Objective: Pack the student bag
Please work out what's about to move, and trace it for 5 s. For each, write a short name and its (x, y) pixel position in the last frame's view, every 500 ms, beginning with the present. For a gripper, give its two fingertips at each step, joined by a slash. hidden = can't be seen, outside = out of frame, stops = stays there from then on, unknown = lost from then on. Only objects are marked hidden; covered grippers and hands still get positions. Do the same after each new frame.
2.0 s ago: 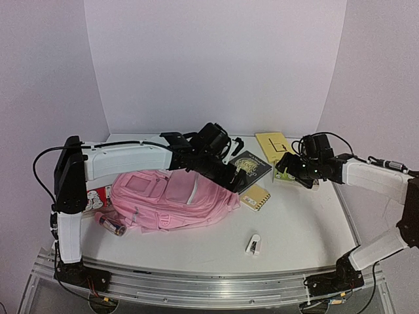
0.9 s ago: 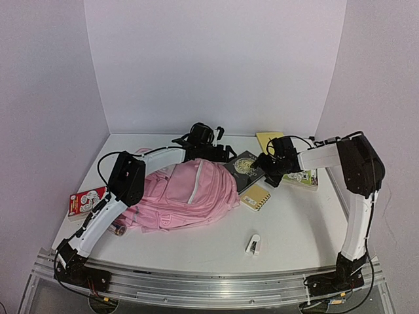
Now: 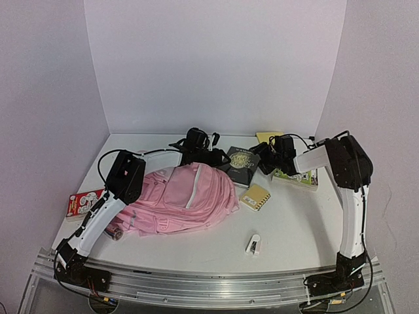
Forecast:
pink backpack: (172, 196) (170, 198) (169, 199) (167, 206) (164, 214) stops
black hardcover book: (240, 166) (237, 163) (237, 167) (238, 171) (243, 173) (240, 169) (255, 180) (259, 183) (259, 183) (256, 178) (247, 168)
small yellow spiral notebook: (255, 197) (255, 197) (255, 197) (260, 198) (273, 202) (277, 203) (293, 205) (297, 205) stops
red paperback book: (88, 203) (86, 205) (85, 206) (83, 208) stops
pencil tube with pink cap: (107, 228) (105, 231) (104, 233) (96, 239) (84, 249) stops
robot's left gripper: (222, 164)/(230, 162) (219, 165)/(226, 163) (219, 166)/(226, 164) (217, 170)/(224, 168) (236, 185)/(242, 183) (234, 187)/(240, 184) (234, 186)/(240, 183) (230, 183)/(242, 175) (233, 179)/(243, 171) (233, 178)/(240, 174) (226, 174)/(228, 172)
robot's right gripper: (250, 149)/(257, 163) (249, 148)/(253, 155) (253, 164)/(253, 165) (248, 156)/(248, 156) (210, 146)/(211, 146) (210, 135)/(227, 141) (229, 167)/(248, 166) (255, 169)/(274, 172) (262, 178)/(279, 184) (261, 179)/(274, 189) (256, 152)/(261, 166)

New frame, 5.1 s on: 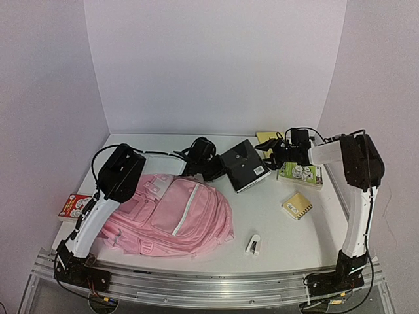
black hardcover book: (245, 166) (251, 168) (262, 177) (274, 184) (281, 190) (276, 190) (273, 189) (273, 190) (265, 196) (248, 206) (200, 199)
robot's left gripper: (226, 174)/(228, 173) (237, 186)/(239, 185) (236, 185)/(246, 182) (230, 186)/(256, 198) (210, 210)/(220, 216) (213, 197)/(215, 198) (207, 183)/(211, 185) (215, 215)/(231, 222) (218, 217)/(219, 218) (203, 174)/(204, 175) (199, 173)/(200, 173)
robot's right gripper: (255, 148)/(259, 161) (247, 164)/(254, 171) (263, 181)/(266, 182) (283, 183)/(285, 185) (284, 198)/(287, 199) (281, 198)/(284, 200) (278, 195)/(280, 197) (278, 196)/(280, 198) (278, 198)/(280, 200) (254, 211)/(255, 213) (203, 198)/(205, 200)

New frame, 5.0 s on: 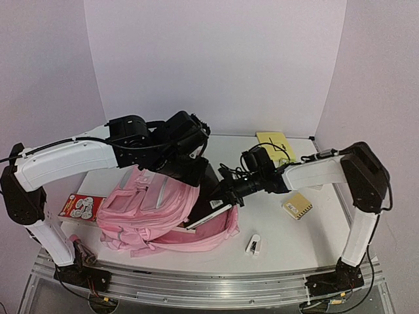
black hardcover book: (201, 198) (185, 205) (187, 209) (180, 208) (164, 207) (165, 207) (174, 207) hidden hidden hidden hidden
green paperback book: (300, 173) (300, 173) (300, 173) (300, 173) (300, 173) (300, 173) (300, 173) (300, 173) (300, 173) (293, 176) (281, 182)
small yellow spiral notebook: (297, 205) (297, 205) (297, 205) (297, 205) (297, 205) (297, 205) (297, 205) (297, 205) (297, 205) (293, 211) (286, 221)
robot's left gripper: (199, 173)/(200, 173) (200, 173)/(201, 173) (200, 173)/(201, 173) (204, 174)/(205, 174) (197, 171)/(198, 172) (201, 171)/(202, 172) (211, 176)/(212, 176) (230, 178)/(255, 187) (244, 185)/(265, 187) (250, 190)/(270, 189) (249, 193)/(266, 187)
robot's right gripper: (207, 199)/(208, 202) (190, 206)/(192, 208) (195, 211)/(210, 219) (187, 215)/(200, 220) (165, 209)/(173, 214) (177, 211)/(186, 216) (223, 183)/(236, 192) (299, 154)/(318, 167) (306, 153)/(320, 165) (301, 155)/(313, 164) (287, 175)/(299, 185)

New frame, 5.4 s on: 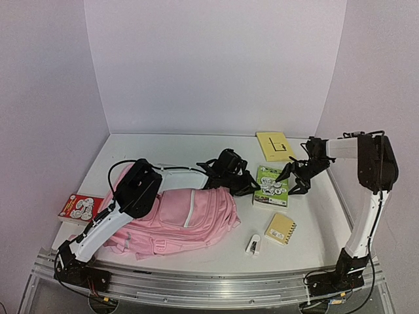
green paperback book: (271, 187) (271, 185) (270, 184) (269, 184) (267, 184) (274, 181) (282, 178) (285, 180) (285, 183) (276, 185) (243, 191)
robot's left gripper: (255, 191)/(258, 189) (254, 189)/(256, 188) (253, 191)/(255, 190) (251, 192)/(252, 192) (251, 192)/(252, 192) (248, 189)/(254, 186) (221, 171)/(248, 175) (212, 205)/(230, 214) (212, 205)/(220, 208) (211, 202)/(214, 203) (210, 179)/(211, 179)
robot's right gripper: (276, 181)/(288, 193) (269, 146)/(272, 159) (281, 169)/(292, 181) (282, 195)/(293, 208) (273, 184)/(278, 198) (274, 180)/(275, 184) (289, 167)/(290, 170) (293, 181)/(294, 185) (293, 183)/(295, 187) (293, 185)/(294, 188) (269, 193)/(270, 195)

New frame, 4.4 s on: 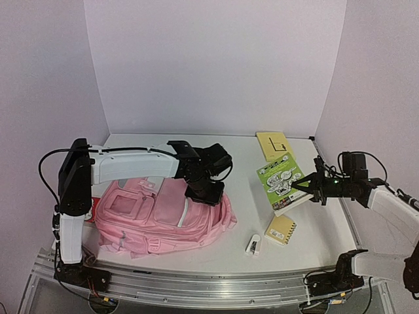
green paperback book: (285, 184) (252, 189) (218, 195) (200, 196) (191, 195) (183, 196) (179, 197) hidden hidden hidden hidden
robot's left gripper: (208, 201)/(215, 203) (213, 192)/(214, 192) (200, 162)/(201, 163) (198, 163)/(199, 163) (199, 163)/(200, 163) (199, 162)/(200, 162) (199, 162)/(200, 162) (199, 162)/(200, 162) (202, 163)/(212, 164) (219, 161)/(245, 162) (223, 165)/(246, 164)
robot's right gripper: (293, 185)/(294, 188) (283, 188)/(284, 191) (226, 205)/(228, 208) (199, 193)/(201, 196) (185, 201)/(193, 206) (197, 210)/(212, 213) (181, 212)/(193, 213) (175, 215)/(184, 215) (217, 185)/(231, 186) (273, 156)/(292, 165) (290, 142)/(301, 153)

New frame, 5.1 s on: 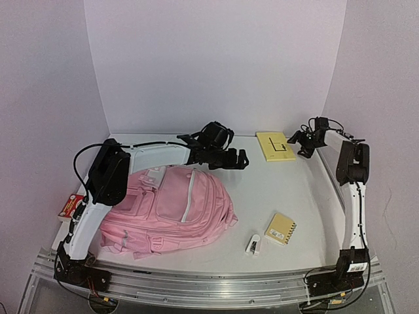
thin yellow book: (276, 146) (274, 146) (257, 148) (259, 162) (262, 169) (266, 169) (266, 168) (261, 166) (252, 155) (245, 157) (258, 159)
robot's left gripper: (224, 164)/(247, 163) (220, 162)/(237, 158) (222, 161)/(237, 154) (214, 157)/(230, 150) (226, 161)/(239, 155) (244, 177)/(253, 175) (250, 178)/(260, 176) (243, 171)/(247, 169) (239, 169)/(241, 168) (244, 173)/(246, 172) (244, 174)/(246, 173)
robot's right gripper: (288, 142)/(299, 152) (284, 142)/(289, 149) (267, 155)/(272, 157) (270, 168)/(273, 168) (285, 192)/(288, 192) (282, 178)/(297, 182) (279, 164)/(292, 172) (270, 159)/(277, 167) (265, 136)/(267, 144) (253, 158)/(259, 167) (247, 168)/(259, 165)

